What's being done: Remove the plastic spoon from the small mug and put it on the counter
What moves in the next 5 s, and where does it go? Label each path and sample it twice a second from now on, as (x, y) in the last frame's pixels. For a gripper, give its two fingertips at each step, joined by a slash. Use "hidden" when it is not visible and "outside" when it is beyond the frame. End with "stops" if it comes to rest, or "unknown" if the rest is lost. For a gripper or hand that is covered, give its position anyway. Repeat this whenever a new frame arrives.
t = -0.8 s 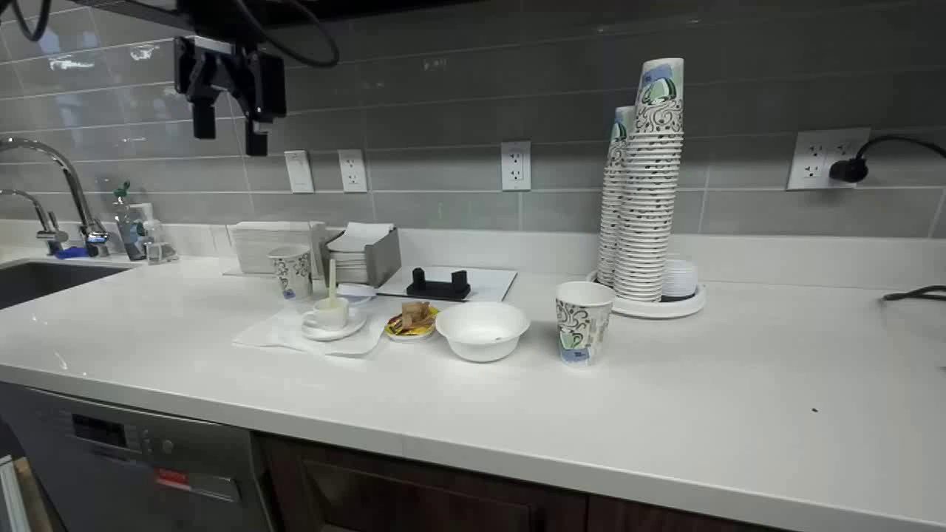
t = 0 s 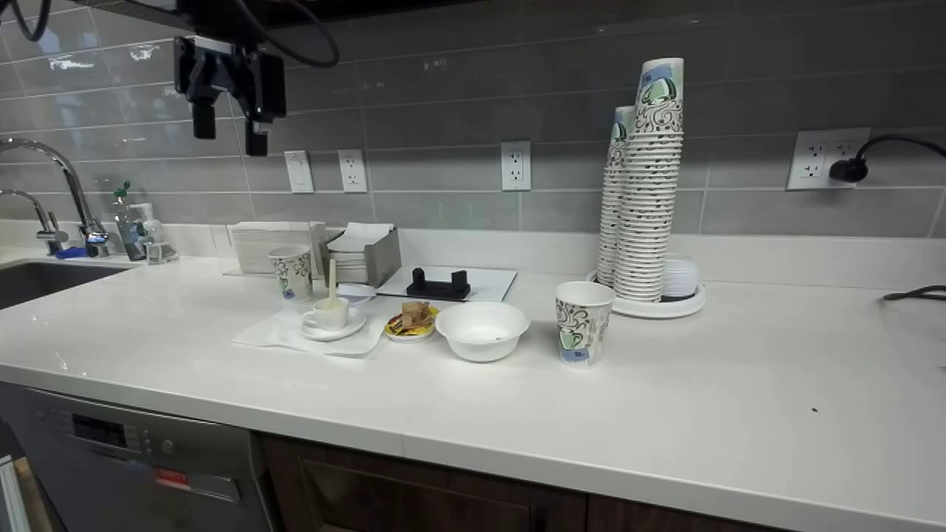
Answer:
gripper: (256, 155)/(209, 140) (256, 155)/(209, 140) (260, 160)/(207, 150) (294, 189)/(240, 191) (328, 232)/(276, 238) (329, 233)/(277, 240) (339, 243)/(291, 248) (343, 261)/(299, 263) (344, 275)/(313, 276) (340, 277)/(327, 278) (340, 276)/(334, 276)

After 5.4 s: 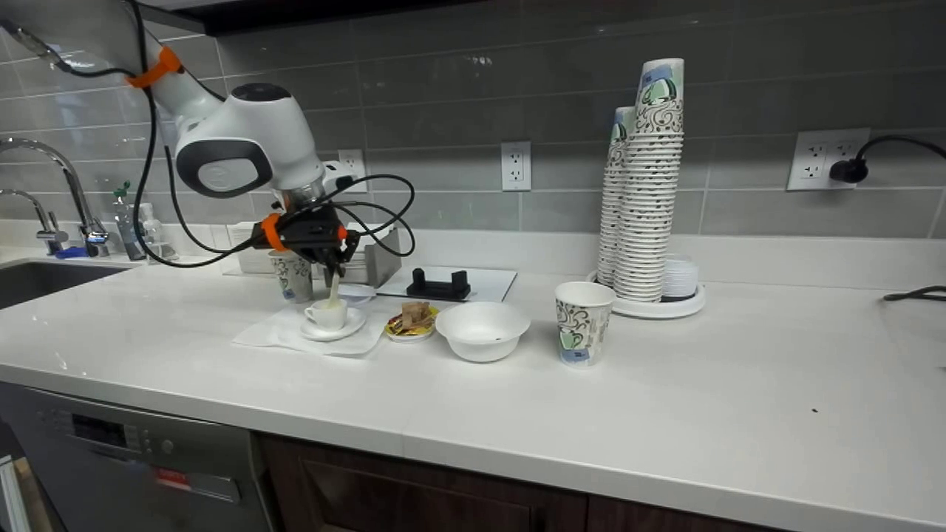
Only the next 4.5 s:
cream plastic spoon: (334, 293) (336, 279) (338, 266) (349, 275) (361, 287) (362, 302) (362, 318) (362, 331) stops
gripper: (342, 275)/(336, 275) (342, 261)/(336, 261) (346, 239)/(340, 240) (359, 240)/(353, 241) (373, 255)/(367, 255) (381, 277)/(375, 276) (387, 290)/(380, 288) (400, 286)/(374, 282) (399, 271)/(354, 272) (364, 248)/(315, 252)

